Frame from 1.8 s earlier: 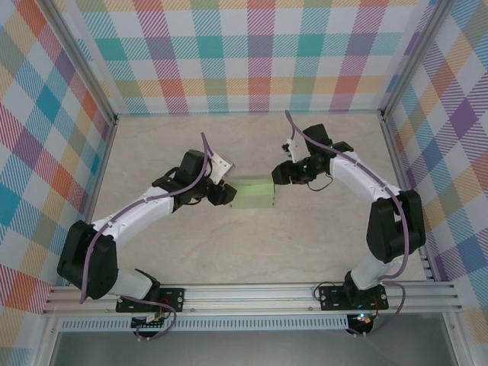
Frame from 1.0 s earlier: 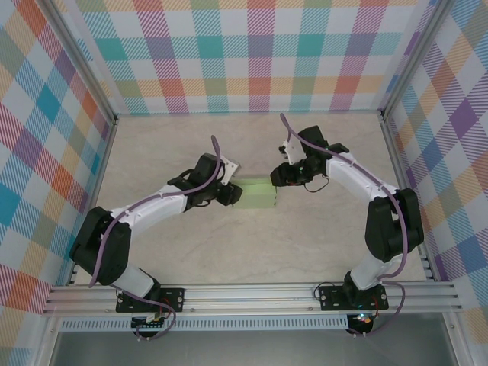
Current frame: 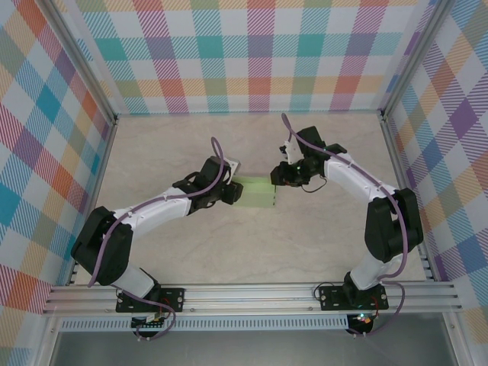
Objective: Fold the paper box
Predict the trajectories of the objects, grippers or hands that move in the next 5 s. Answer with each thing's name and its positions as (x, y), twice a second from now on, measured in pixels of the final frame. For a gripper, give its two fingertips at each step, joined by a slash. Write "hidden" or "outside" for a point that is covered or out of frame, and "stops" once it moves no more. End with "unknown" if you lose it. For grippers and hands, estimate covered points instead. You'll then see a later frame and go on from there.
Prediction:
light green paper box: (254, 191) (254, 191) (252, 191) (252, 191) (254, 191) (252, 176) (255, 166) (256, 179) stops
robot's left gripper: (229, 185)/(239, 189) (228, 185)/(237, 188) (227, 185)/(236, 187) (226, 185)/(235, 187) (228, 186)/(238, 188) (217, 183)/(235, 186) (194, 171)/(215, 170) (217, 163)/(231, 167) (230, 171)/(237, 175) (227, 168)/(237, 173) (228, 168)/(236, 171)
robot's right gripper: (271, 183)/(276, 183) (269, 179)/(277, 181) (272, 182)/(278, 184) (273, 185)/(277, 185) (274, 184)/(275, 185) (276, 184)/(277, 184) (280, 176)/(280, 176) stops

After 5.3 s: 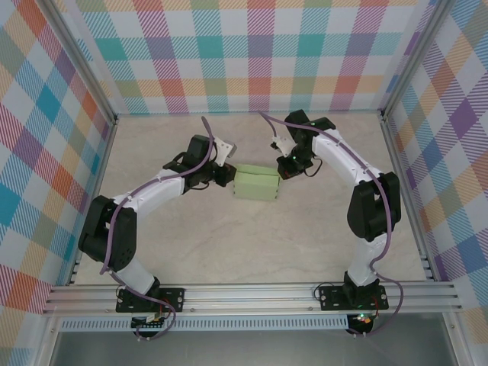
robot's left gripper: (234, 171)/(235, 172) (236, 175)/(236, 175) (234, 177)/(234, 177) (233, 175)/(233, 175) (232, 173)/(232, 173) (235, 174)/(235, 174) (236, 173)/(236, 173) (236, 173)/(236, 173) (236, 174)/(236, 174) (237, 175)/(239, 176) (227, 165)/(251, 176)
robot's right gripper: (283, 177)/(283, 177) (280, 177)/(281, 177) (276, 180)/(278, 180) (274, 171)/(275, 171) (273, 170)/(274, 170) (276, 172)/(277, 172) (278, 171)/(279, 171) (279, 173)/(280, 173) (277, 174)/(278, 174) (279, 177)/(280, 177) (275, 174)/(276, 173)

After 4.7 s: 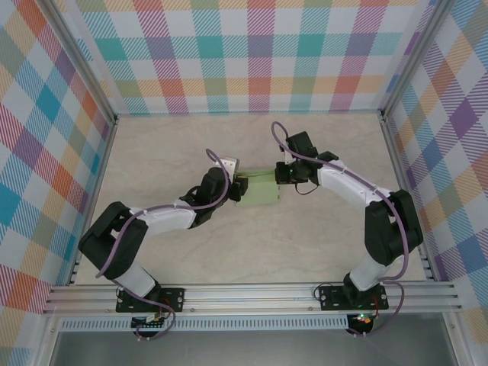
robot's left gripper: (235, 176)/(245, 179) (215, 162)/(240, 171) (228, 172)/(241, 191) (229, 167)/(241, 190) (238, 175)/(243, 190) (240, 179)/(243, 190) (243, 179)/(246, 189) (244, 178)/(247, 188) (244, 177)/(248, 187) stops
robot's right gripper: (277, 176)/(278, 176) (275, 174)/(276, 174) (275, 173)/(275, 173) (275, 173)/(275, 173) (274, 173)/(275, 173) (273, 174)/(278, 173) (283, 170)/(295, 174) (278, 164)/(286, 179) (278, 165)/(282, 177) (279, 162)/(282, 175) (276, 161)/(279, 173)

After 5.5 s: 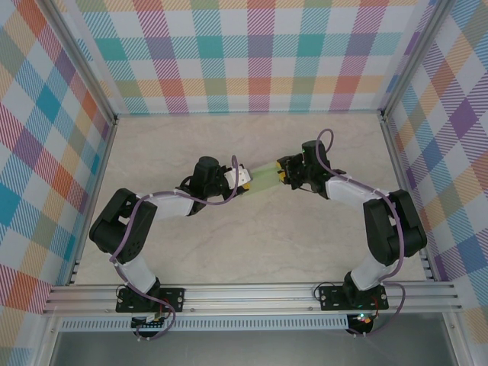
robot's left gripper: (245, 174)/(249, 184) (245, 173)/(249, 185) (244, 167)/(249, 180) (235, 162)/(243, 171) (237, 170)/(244, 180) (237, 167)/(243, 177) (237, 166)/(244, 177) (237, 166)/(244, 176) (238, 165)/(245, 176) (239, 165)/(245, 176) (235, 160)/(246, 174)
robot's right gripper: (277, 165)/(279, 172) (278, 166)/(279, 171) (278, 165)/(279, 169) (277, 164)/(278, 169) (276, 164)/(277, 169) (278, 162)/(281, 170) (277, 158)/(280, 167) (279, 161)/(281, 169) (277, 153)/(279, 161) (278, 148)/(284, 161) (276, 147)/(290, 161)

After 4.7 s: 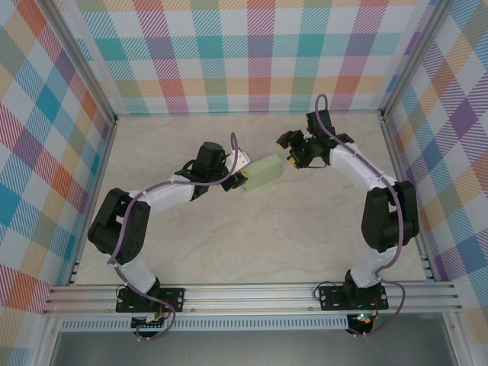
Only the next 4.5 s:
light green paper box: (262, 172) (258, 174) (256, 173) (252, 177) (251, 184) stops
robot's left gripper: (239, 165)/(245, 176) (229, 148)/(242, 163) (177, 153)/(204, 164) (158, 169)/(187, 173) (161, 176)/(189, 180) (162, 184)/(189, 189) (164, 185)/(190, 188) (157, 181)/(182, 180) stops
robot's right gripper: (279, 145)/(288, 158) (259, 159)/(277, 175) (251, 163)/(265, 178) (242, 170)/(251, 180) (264, 172)/(277, 185) (303, 160)/(333, 155) (319, 185)/(345, 184) (323, 178)/(348, 178) (321, 175)/(346, 175) (320, 176)/(344, 175)

